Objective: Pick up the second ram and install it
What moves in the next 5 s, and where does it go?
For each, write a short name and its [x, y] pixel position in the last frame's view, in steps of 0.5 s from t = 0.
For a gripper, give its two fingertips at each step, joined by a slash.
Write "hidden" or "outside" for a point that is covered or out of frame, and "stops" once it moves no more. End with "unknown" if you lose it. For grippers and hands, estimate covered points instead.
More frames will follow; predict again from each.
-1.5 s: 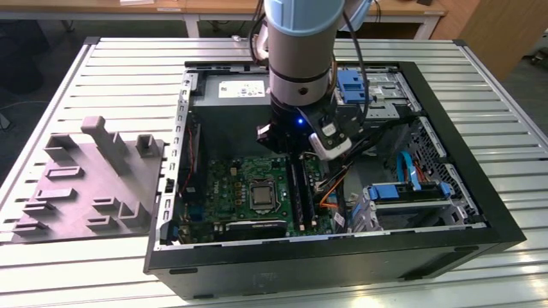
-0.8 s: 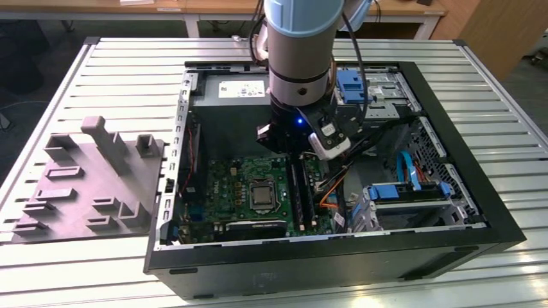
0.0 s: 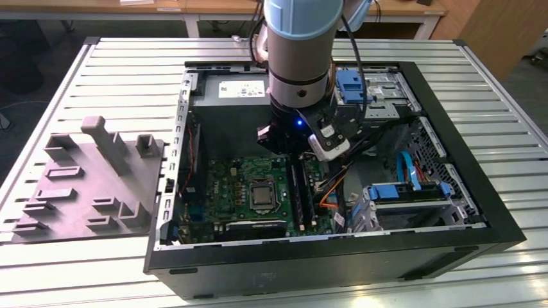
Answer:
gripper: [293, 162]/[293, 162] [293, 163]/[293, 163] [294, 160]/[293, 160] [295, 155]/[294, 155] [295, 154]/[295, 154] [295, 154]/[295, 154] [295, 154]/[295, 154] [295, 156]/[295, 156] [296, 161]/[296, 161] [297, 169]/[297, 169] [299, 177]/[298, 177]

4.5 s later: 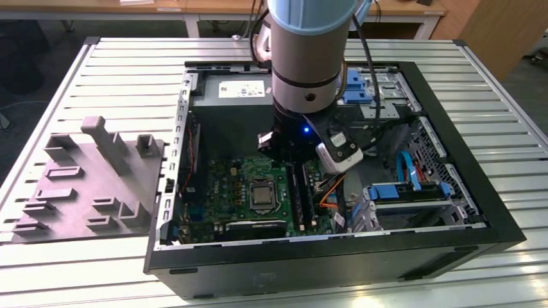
gripper: [297, 169]/[297, 169] [299, 177]/[298, 177] [300, 185]/[300, 185] [300, 190]/[300, 190] [301, 194]/[301, 194] [301, 195]/[301, 195] [301, 198]/[301, 198] stops

